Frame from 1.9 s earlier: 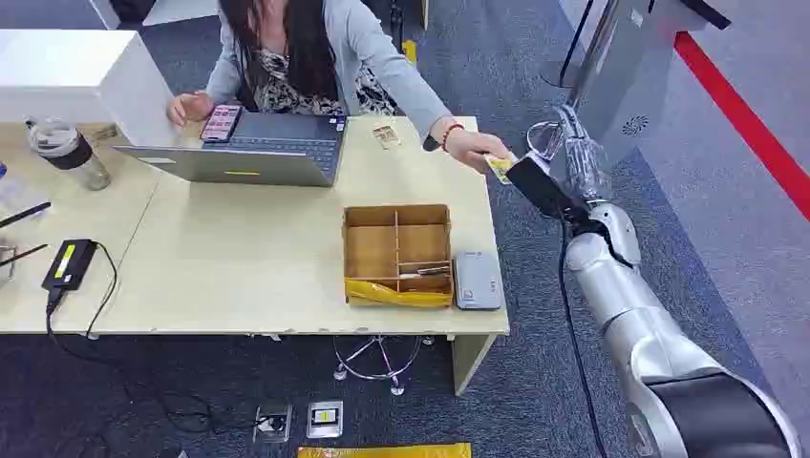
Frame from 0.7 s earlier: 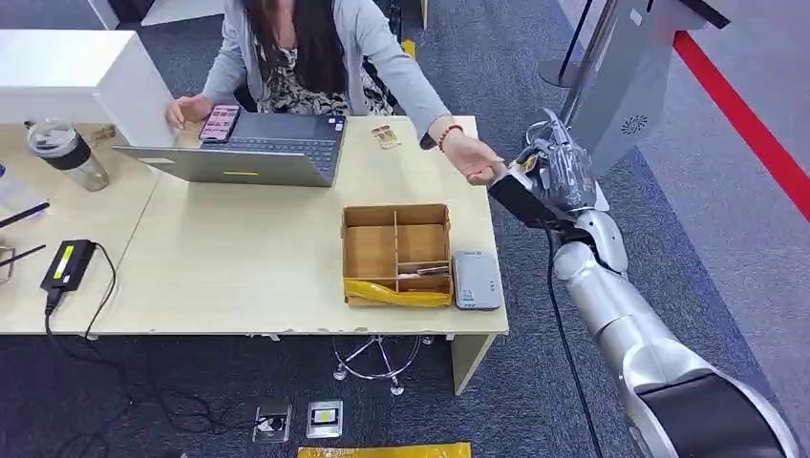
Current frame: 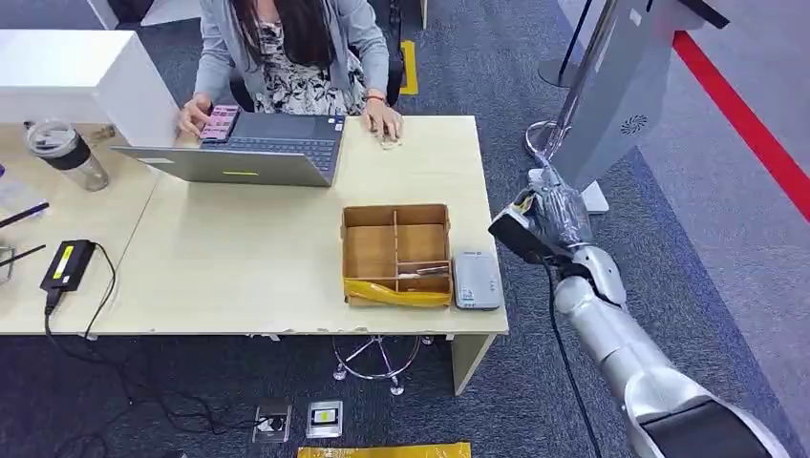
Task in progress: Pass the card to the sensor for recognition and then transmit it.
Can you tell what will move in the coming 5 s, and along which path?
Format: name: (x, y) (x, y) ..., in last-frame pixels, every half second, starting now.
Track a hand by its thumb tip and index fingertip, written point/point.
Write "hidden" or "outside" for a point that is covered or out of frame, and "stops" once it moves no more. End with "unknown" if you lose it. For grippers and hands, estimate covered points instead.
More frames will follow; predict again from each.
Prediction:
yellow patterned card: (520, 209) (511, 243) (497, 260) (482, 273) (481, 277) (485, 261) (480, 213) (449, 200) (417, 187) (391, 174) hidden
robot hand: (520, 210)/(523, 197) (511, 243)/(514, 232) (499, 262)/(496, 250) (485, 275)/(480, 265) (484, 279)/(479, 270) (488, 263)/(483, 253) (485, 214)/(478, 202) (454, 203)/(445, 192) (422, 191)/(412, 181) (394, 182)/(384, 171) (375, 201)/(377, 146)
human hand on the right: (368, 129)/(381, 139) (366, 132)/(378, 144) (369, 135)/(383, 143) (370, 135)/(378, 144) (370, 135)/(378, 146) (370, 135)/(378, 146) (370, 138)/(379, 148) (374, 151)/(384, 159) (378, 163)/(389, 171) (380, 171)/(392, 178) (394, 143)/(405, 154)

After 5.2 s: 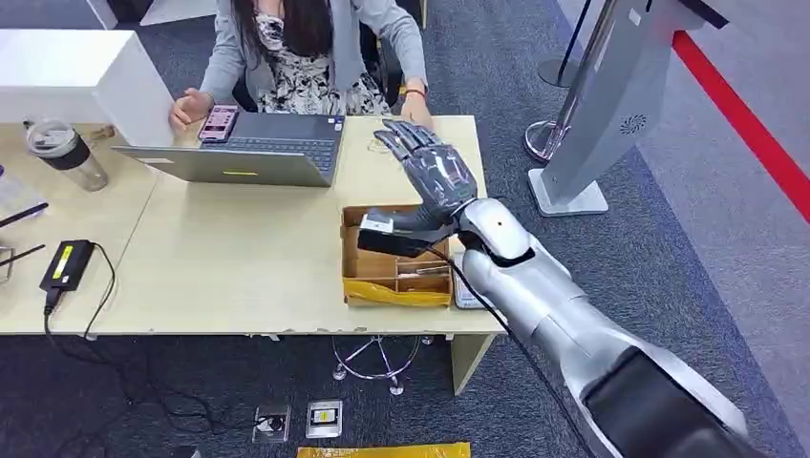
smartphone: (219, 123) (219, 123) (216, 123) (216, 123) (216, 123) (216, 123) (216, 123) (215, 123) (212, 123) (204, 126) (195, 129)
robot hand: (368, 214)/(375, 133) (433, 210)/(435, 158) (443, 245)/(451, 173) (424, 287)/(440, 197) (406, 291)/(413, 202) (402, 294)/(395, 212) (416, 284)/(408, 205) (424, 281)/(418, 206) (432, 279)/(427, 208) (434, 283)/(430, 213) (436, 286)/(432, 217)
human hand on the left: (199, 114)/(189, 124) (202, 115)/(194, 123) (202, 125)/(192, 140) (202, 126)/(194, 140) (203, 118)/(191, 139) (207, 114)/(192, 137) (215, 111)/(193, 133) (224, 114)/(195, 128) (232, 108)/(200, 114) (236, 68)/(216, 63) (240, 27)/(231, 13)
human hand on the right: (404, 128)/(415, 142) (377, 132)/(394, 140) stops

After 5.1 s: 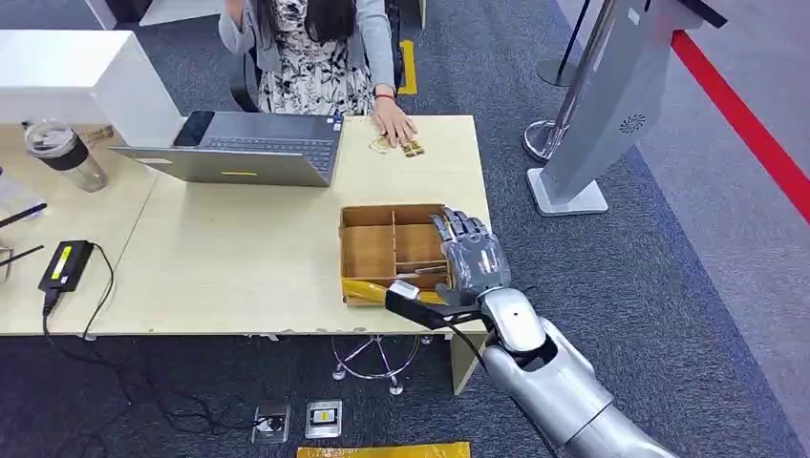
brown patterned card: (432, 271) (432, 271) (432, 271) (432, 271) (430, 269) (426, 267) (422, 264) (418, 263) (415, 262) (414, 261) (406, 242)
robot hand: (437, 287)/(433, 218) (437, 285)/(432, 222) (437, 282)/(431, 227) (437, 280)/(430, 232) (432, 279)/(430, 233) (426, 272)/(425, 255) (423, 269)/(417, 256) (421, 267)/(415, 252) (419, 265)/(412, 249) (418, 264)/(412, 247) (413, 246)/(408, 228)
human hand on the left: (240, 19)/(234, 3) outside outside outside (280, 36)/(284, 27) (302, 107)/(311, 115) (295, 104)/(302, 113) outside outside (289, 110)/(297, 116) (283, 110)/(292, 116)
human hand on the right: (378, 133)/(394, 147) (378, 133)/(394, 147) (378, 133)/(394, 147) (378, 133)/(394, 147) (378, 133)/(394, 147) (378, 133)/(393, 146) (379, 128)/(395, 140) (386, 104)/(406, 113) (385, 93)/(405, 101) (346, 135)/(353, 151) (344, 149)/(352, 167)

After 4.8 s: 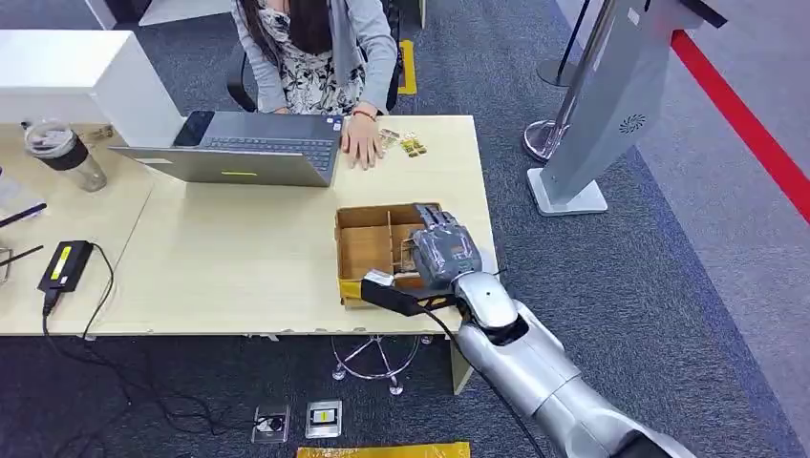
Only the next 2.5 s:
brown patterned card: (409, 254) (397, 208) (376, 154) (365, 131) (399, 139) (432, 146)
robot hand: (415, 258)/(409, 240) (405, 211)/(398, 193) (385, 156)/(375, 137) (384, 133)/(377, 109) (468, 131)/(478, 99) (552, 129)/(580, 88)
human hand on the right: (343, 149)/(352, 167) (356, 142)/(363, 158) (367, 130)/(375, 145) (358, 131)/(369, 147) (384, 133)/(396, 148) (410, 136)/(424, 149)

